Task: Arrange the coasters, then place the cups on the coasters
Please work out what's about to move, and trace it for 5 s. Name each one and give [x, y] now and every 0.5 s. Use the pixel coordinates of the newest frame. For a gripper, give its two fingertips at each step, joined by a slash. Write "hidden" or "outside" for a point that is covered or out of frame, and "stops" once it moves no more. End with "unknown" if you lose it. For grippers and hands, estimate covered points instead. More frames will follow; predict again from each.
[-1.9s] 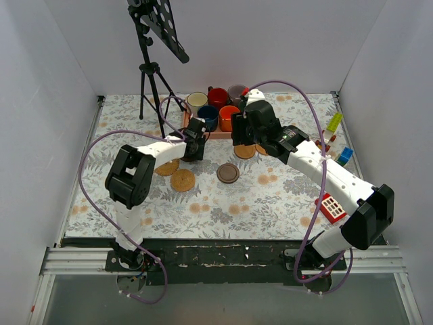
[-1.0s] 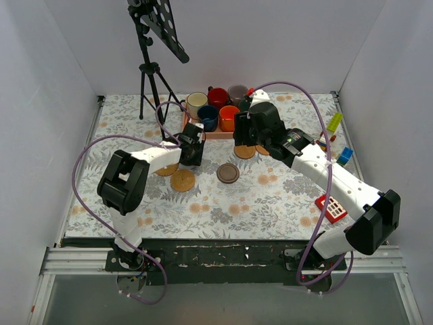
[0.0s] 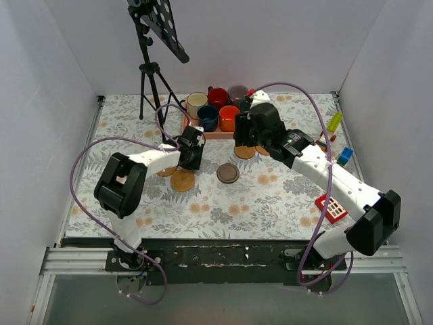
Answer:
light wooden coaster: [244, 150] [244, 150] [244, 150] [244, 150] hidden hidden hidden [241, 152] [232, 154] [221, 157] [217, 160]
robot's left gripper: [192, 166]/[198, 167] [191, 165]/[198, 167] [194, 155]/[203, 156] [180, 134]/[203, 131] [171, 137]/[194, 133] [170, 139]/[193, 134] [169, 138]/[192, 134] [169, 139]/[192, 134] [169, 141]/[192, 137] stops
robot's right gripper: [234, 134]/[250, 132] [235, 134]/[251, 131] [237, 134]/[254, 131] [236, 149]/[252, 145] [231, 170]/[245, 167] [235, 158]/[249, 154] [234, 153]/[245, 148] [232, 153]/[236, 151] [222, 159]/[225, 157] [214, 163]/[216, 161] [213, 165]/[215, 164]

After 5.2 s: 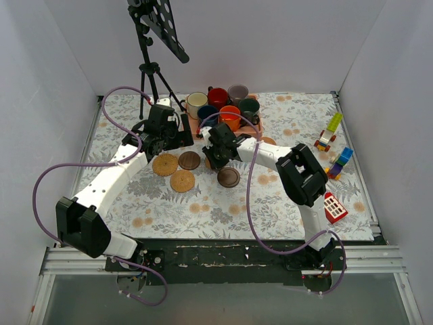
light wooden coaster: [215, 162] [214, 163] [213, 163] [213, 163] [213, 163] [213, 163] [213, 163] [212, 165] [211, 168] [210, 170] [209, 171]
robot's right gripper: [211, 168]/[213, 166] [210, 168]/[215, 164] [215, 148]/[226, 142] [220, 152]/[227, 149] [220, 156]/[225, 153] [220, 159]/[225, 156] [219, 159]/[223, 157] [219, 162]/[222, 160] [218, 164]/[221, 162] [217, 166]/[220, 164] [215, 168]/[218, 166]

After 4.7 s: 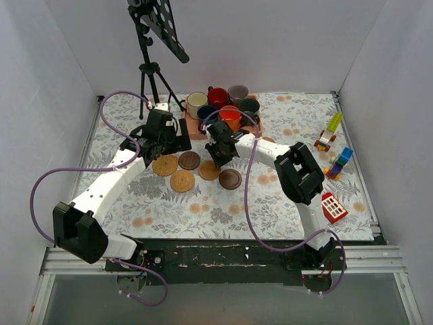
robot's right gripper: [216, 166]/[219, 164] [215, 168]/[217, 167] [213, 169]/[216, 168] [213, 169]/[215, 168] [212, 169]/[214, 168] [212, 169]/[215, 167] [212, 168]/[216, 166] [202, 165]/[211, 160] [226, 165]/[238, 159] [240, 176]/[249, 172] [238, 174]/[245, 171]

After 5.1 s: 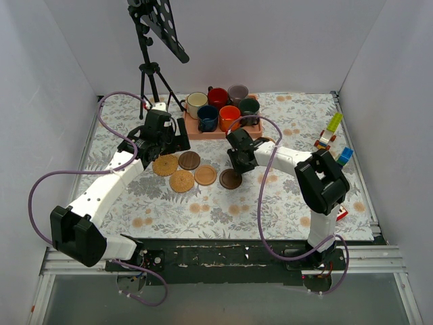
dark wooden coaster: [231, 179] [237, 173] [238, 168] [239, 162] [241, 158] [241, 158] [241, 158] [240, 158] [237, 158] [229, 157] [223, 156]
robot's left gripper: [165, 147]/[188, 143] [165, 147]/[188, 143] [164, 147]/[187, 143] [163, 151]/[186, 147] [163, 152]/[186, 147] [164, 152]/[187, 148] [167, 158]/[190, 155] [167, 158]/[190, 155] [167, 158]/[190, 156] [167, 161]/[189, 159] [166, 162]/[189, 160]
robot's right gripper: [238, 172]/[244, 170] [246, 166]/[248, 166] [246, 157]/[246, 157] [237, 153]/[237, 153] [230, 148]/[234, 147] [244, 150]/[255, 149] [245, 155]/[253, 154] [248, 156]/[254, 156] [246, 156]/[249, 156] [237, 154]/[239, 154] [231, 153]/[233, 153]

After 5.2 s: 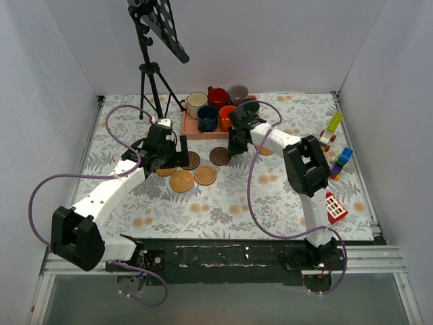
dark wooden coaster: [220, 156] [214, 156] stops
robot's left gripper: [166, 163]/[189, 160] [166, 163]/[188, 160] [166, 163]/[188, 160] [166, 162]/[188, 160] [166, 162]/[188, 160] [165, 163]/[187, 161] [166, 158]/[188, 155] [165, 151]/[188, 148] stops
robot's right gripper: [229, 154]/[231, 154] [223, 154]/[225, 154] [221, 154]/[224, 154] [220, 154]/[223, 154] [220, 154]/[222, 154] [218, 153]/[224, 154] [218, 130]/[229, 130] [270, 131]/[282, 132] [273, 137]/[284, 137] [273, 144]/[281, 144] [274, 144]/[278, 144]

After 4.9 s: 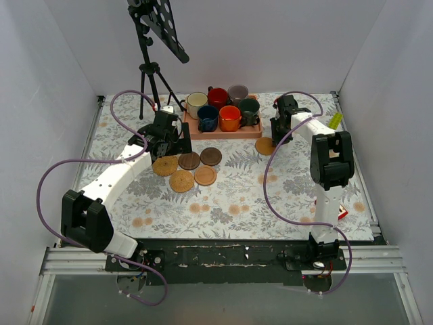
light wooden coaster: [266, 146] [265, 147] [264, 147] [262, 147] [262, 147] [262, 147] [261, 147] [259, 149] [253, 154] [243, 160] [237, 164]
robot's right gripper: [274, 144]/[278, 144] [276, 144]/[276, 144] [274, 147]/[274, 147] [268, 155]/[268, 155] [269, 143]/[276, 143] [270, 142]/[278, 142] [269, 143]/[274, 143] [269, 144]/[271, 144] [261, 150]/[263, 150] [250, 156]/[251, 155] [243, 161]/[245, 160]

